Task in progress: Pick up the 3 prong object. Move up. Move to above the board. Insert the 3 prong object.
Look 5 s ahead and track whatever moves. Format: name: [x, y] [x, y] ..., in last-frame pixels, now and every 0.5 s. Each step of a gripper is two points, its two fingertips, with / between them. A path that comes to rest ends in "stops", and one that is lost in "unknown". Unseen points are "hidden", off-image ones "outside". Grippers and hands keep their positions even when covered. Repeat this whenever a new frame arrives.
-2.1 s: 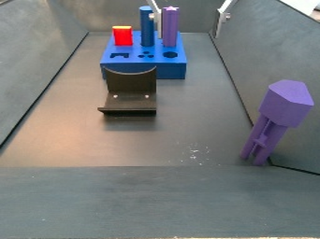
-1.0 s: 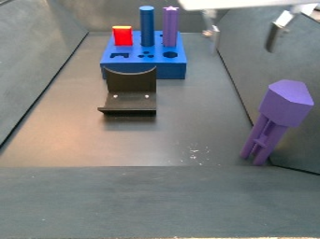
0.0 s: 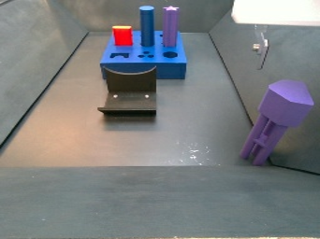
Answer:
purple three-prong object: [278, 119] [278, 119] [278, 119] [278, 119] [277, 118] [276, 114] [272, 95] [259, 60] [246, 26] [225, 8] [205, 4]
gripper: [263, 66]/outside [269, 73]/outside [256, 86]/[318, 101] [264, 95]/[303, 106] [270, 96]/[298, 103] [266, 93]/[294, 100] [272, 75]/[303, 82] [264, 30]/[298, 36] outside outside outside

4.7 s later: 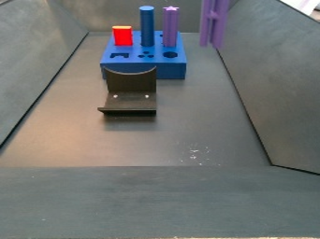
purple three-prong object: [215, 5] [199, 4] [187, 1] hidden [173, 1] [169, 1] [161, 3] [154, 4] [149, 7] [145, 12] [147, 22]
gripper: outside outside outside outside outside outside outside outside outside outside [136, 4]/[150, 1]

